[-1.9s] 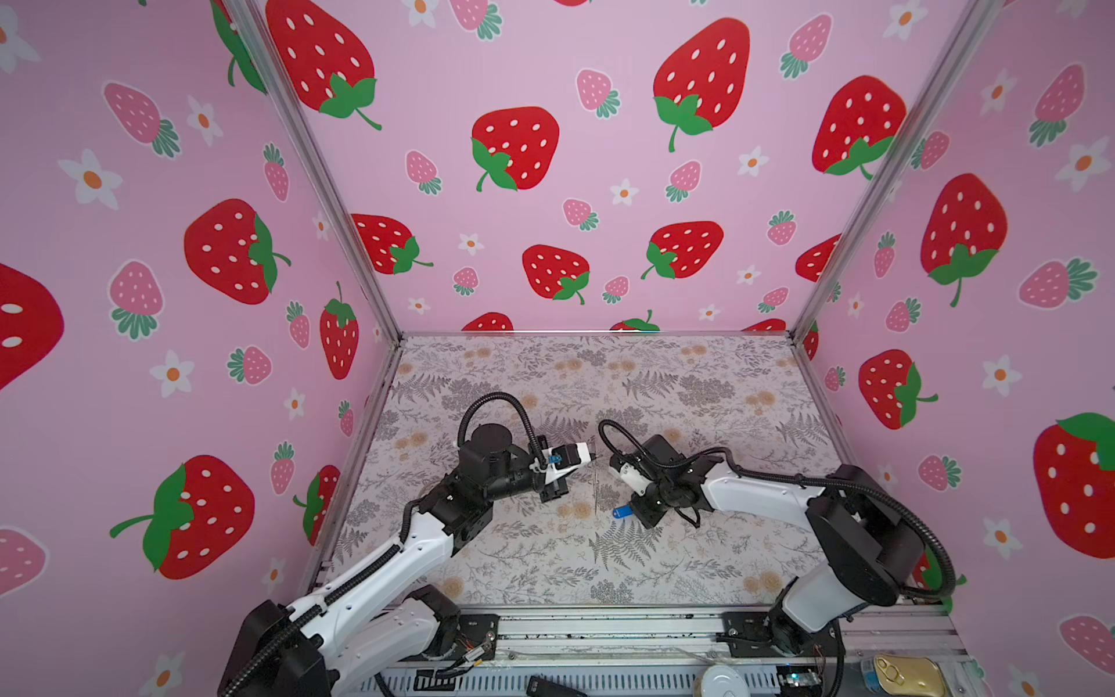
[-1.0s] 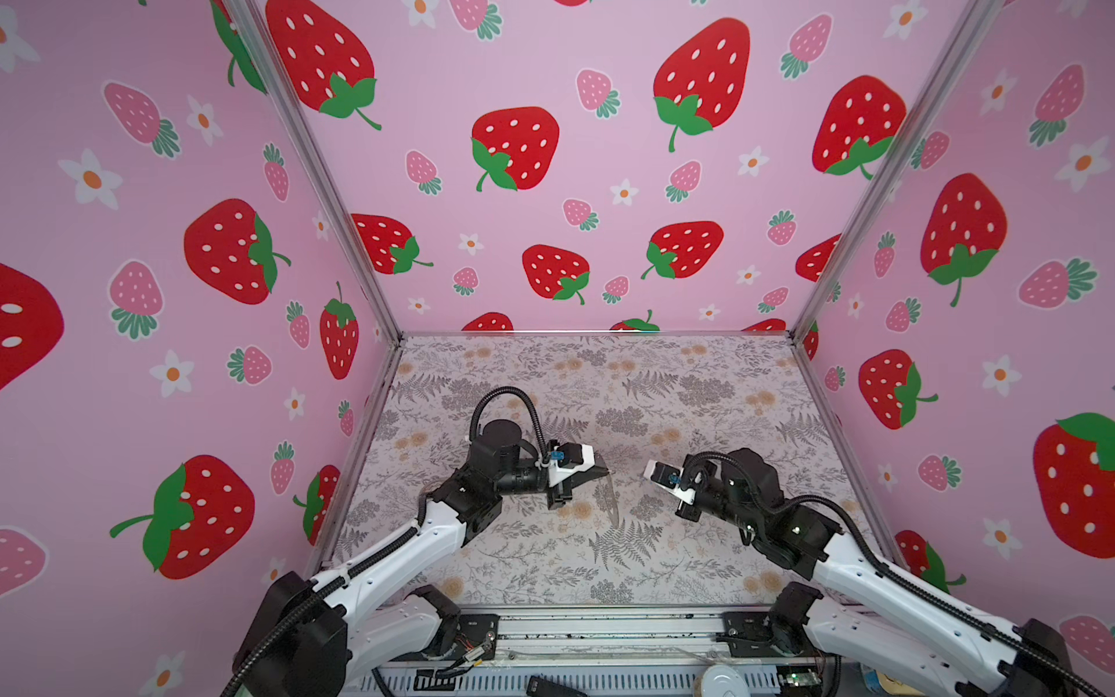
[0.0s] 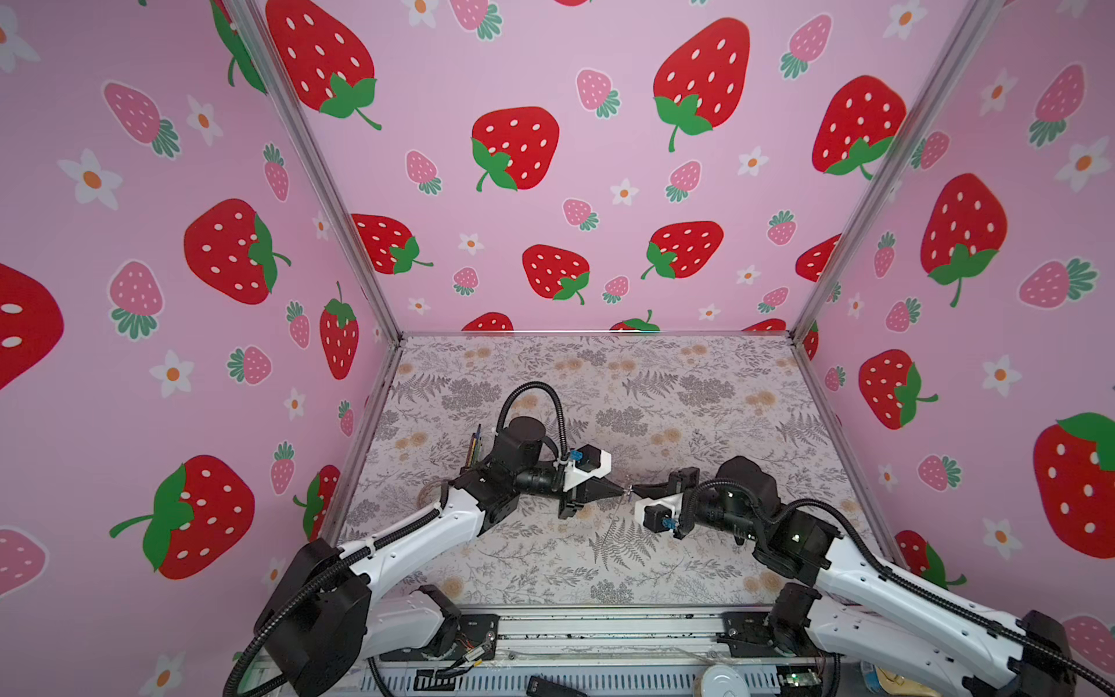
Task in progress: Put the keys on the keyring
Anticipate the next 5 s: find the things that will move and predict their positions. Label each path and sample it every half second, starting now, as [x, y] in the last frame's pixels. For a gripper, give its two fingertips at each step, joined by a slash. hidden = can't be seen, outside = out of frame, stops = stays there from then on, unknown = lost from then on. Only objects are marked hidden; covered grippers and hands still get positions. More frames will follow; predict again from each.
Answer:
large metal keyring: [624, 518] [624, 519] [624, 519] [622, 521] [618, 523] [619, 523] [621, 518] [622, 497] [624, 475] [626, 466] [629, 475]
robot's left gripper: [620, 492]/[620, 492] [620, 493]/[620, 494] [620, 494]/[620, 494] [620, 494]/[620, 494] [619, 496]/[619, 496] [619, 496]/[619, 496] [620, 494]/[620, 494] [622, 470]/[623, 471] [629, 446]/[629, 446] [639, 427]/[639, 427] [641, 440]/[641, 440]
robot's right gripper: [633, 488]/[633, 488] [634, 487]/[634, 487] [633, 490]/[633, 490] [633, 493]/[633, 493] [634, 494]/[634, 494] [635, 497]/[635, 497] [635, 497]/[635, 497] [634, 475]/[634, 475] [634, 450]/[634, 450] [639, 452]/[646, 439] [661, 455]/[669, 442]

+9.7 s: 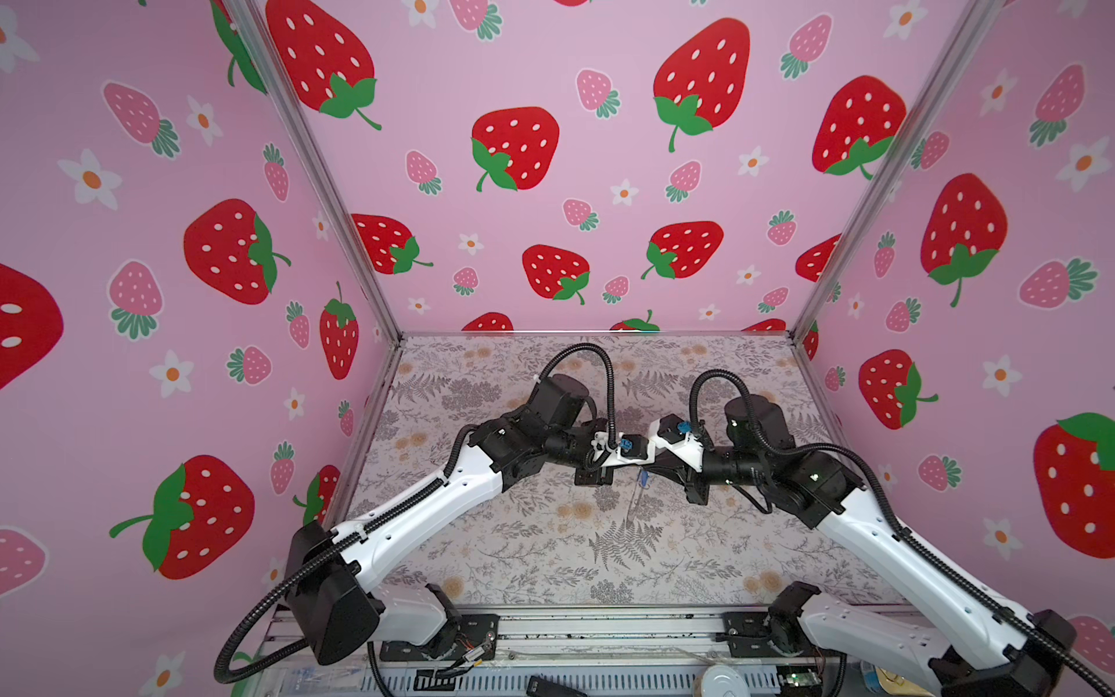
blue-headed key: [643, 477] [646, 464] [649, 451] [650, 448] [652, 447] [653, 447] [651, 448] [652, 449] [657, 457] stops
large metal keyring: [634, 498] [639, 488] [644, 478] [639, 472] [643, 475] [646, 473] [639, 470] [634, 472] [639, 481] [643, 486] [646, 486]
robot's left gripper: [641, 463]/[641, 463] [635, 453]/[635, 453] [639, 443]/[639, 443] [641, 441]/[641, 441] [642, 443]/[642, 443] [643, 439]/[643, 439] [643, 436]/[643, 436] [643, 433]/[644, 433] [648, 449]/[648, 449] [650, 460]/[650, 460] [649, 461]/[649, 461]
robot's right gripper: [644, 466]/[644, 466] [655, 466]/[661, 449] [649, 460]/[656, 443] [655, 454]/[663, 436] [651, 452]/[653, 446] [652, 450]/[653, 448] [649, 451]/[650, 450] [646, 447]/[646, 446] [670, 462]/[677, 448] [657, 464]/[662, 451] [657, 463]/[663, 448]

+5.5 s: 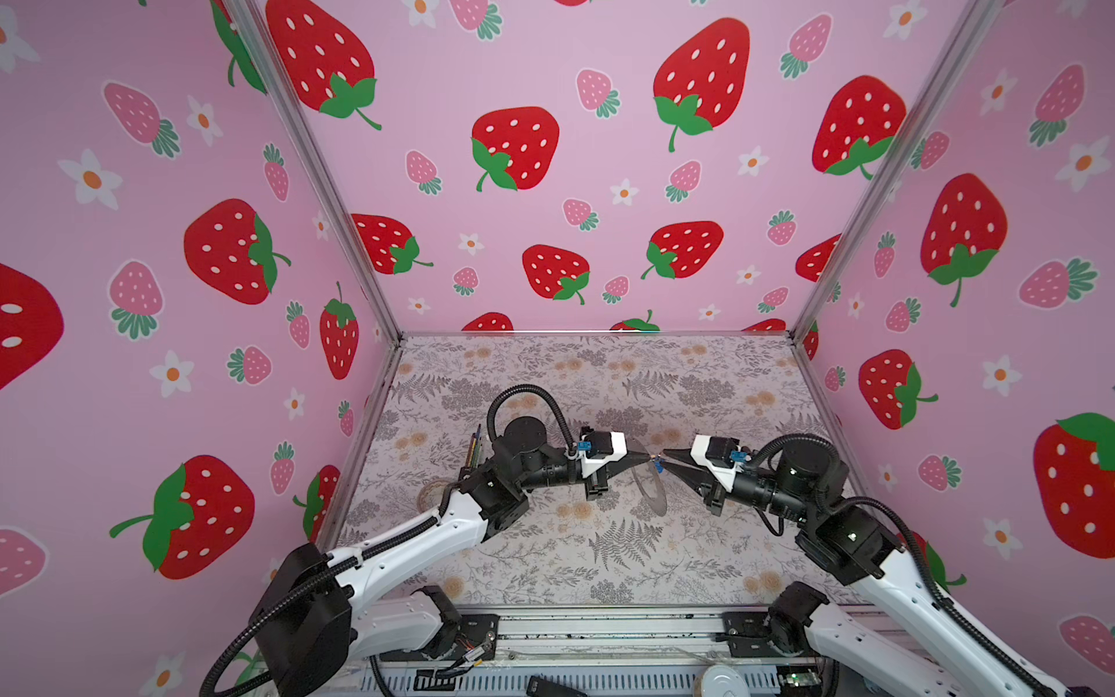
robot's right gripper: [661, 461]/[664, 452] [657, 459]/[659, 454] [658, 458]/[658, 458] [654, 463]/[654, 463] [650, 469]/[650, 469] [649, 470]/[649, 470] [649, 472]/[649, 472] [651, 473]/[651, 473] [659, 475]/[666, 458] [650, 474]/[658, 455] [645, 478]/[651, 460]

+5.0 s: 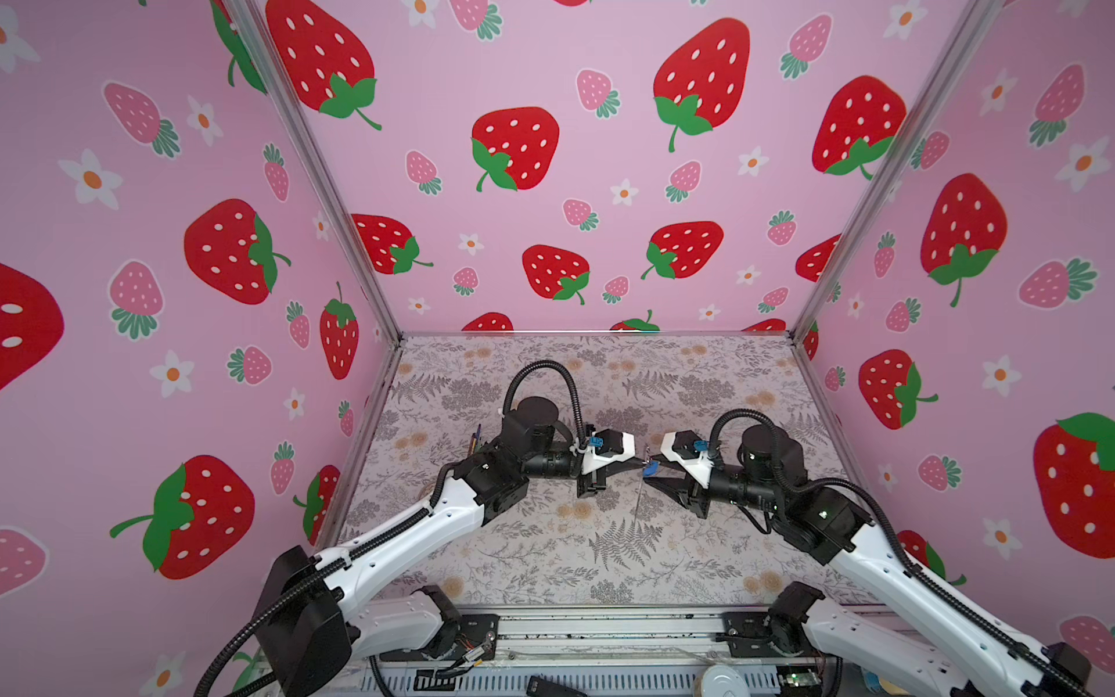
blue-headed key: [652, 467] [652, 465] [655, 459] [656, 452] [663, 441] [665, 441] [666, 451] [665, 455] [664, 457] [667, 449] [670, 446]
large metal keyring: [638, 493] [634, 491] [638, 483] [638, 475] [644, 465] [656, 465] [654, 468] [655, 476] [657, 484] [658, 476] [660, 467]
robot's left gripper: [643, 465]/[643, 465] [643, 464]/[643, 464] [642, 451]/[642, 451] [650, 441]/[650, 442] [656, 429]/[656, 430] [656, 430]/[656, 430] [655, 439]/[655, 440] [655, 454]/[655, 454] [655, 455]/[655, 455] [656, 445]/[656, 446] [668, 437]/[668, 437]
robot's right gripper: [645, 478]/[651, 460] [647, 469]/[648, 467] [651, 464]/[652, 462] [651, 457]/[651, 456] [653, 446]/[654, 445] [657, 445]/[661, 440] [673, 456]/[682, 442] [663, 456]/[669, 445] [663, 456]/[663, 455] [665, 451]/[665, 451] [668, 440]/[668, 440]

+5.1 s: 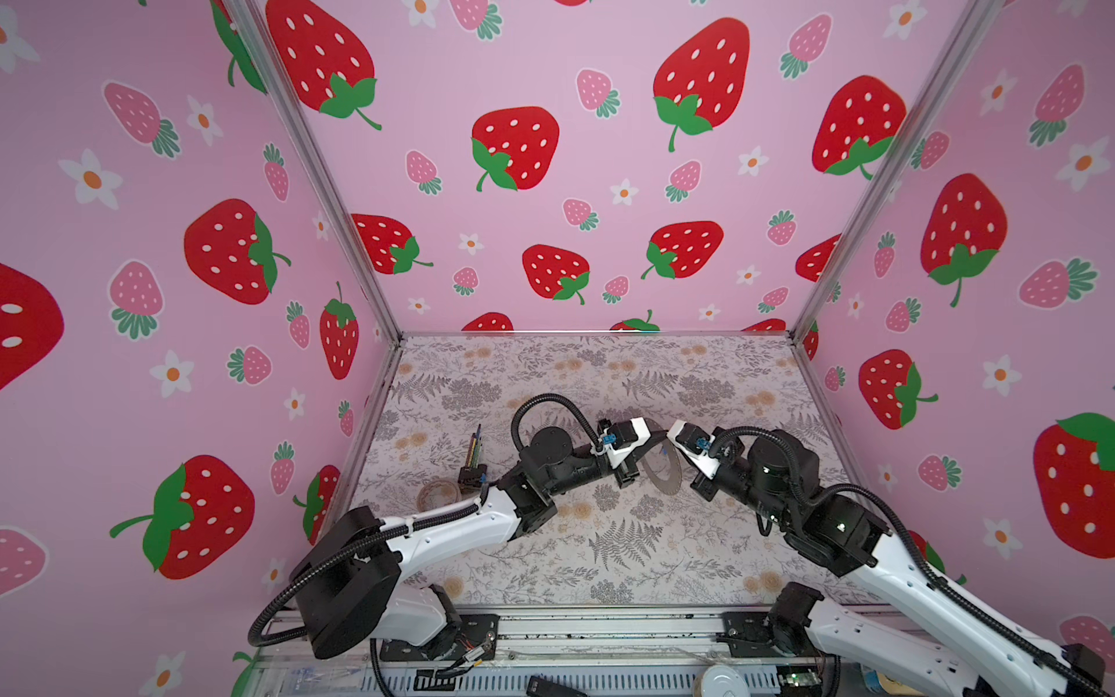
blue-headed key: [671, 446] [664, 446] [664, 462] [660, 470] [659, 474] hidden hidden hidden hidden hidden [657, 477]
large metal keyring: [660, 465] [664, 467] [660, 488] [653, 491] [654, 497] [646, 501] stops
robot's left gripper: [668, 435]/[668, 435] [657, 441]/[657, 441] [656, 459]/[656, 459] [655, 463]/[655, 463] [651, 470]/[651, 470] [642, 465]/[642, 480] [639, 467]/[638, 481] [643, 467]/[642, 479] [643, 473]/[643, 474] [643, 467]/[643, 467] [653, 470]/[653, 470]
robot's right gripper: [668, 439]/[669, 438] [682, 454]/[688, 444] [663, 465]/[668, 454] [660, 466]/[663, 457] [658, 467]/[659, 466] [653, 472]/[653, 472] [647, 474]/[647, 474] [646, 476]/[646, 476] [647, 477]/[647, 477] [664, 471]/[672, 452] [656, 476]/[666, 457]

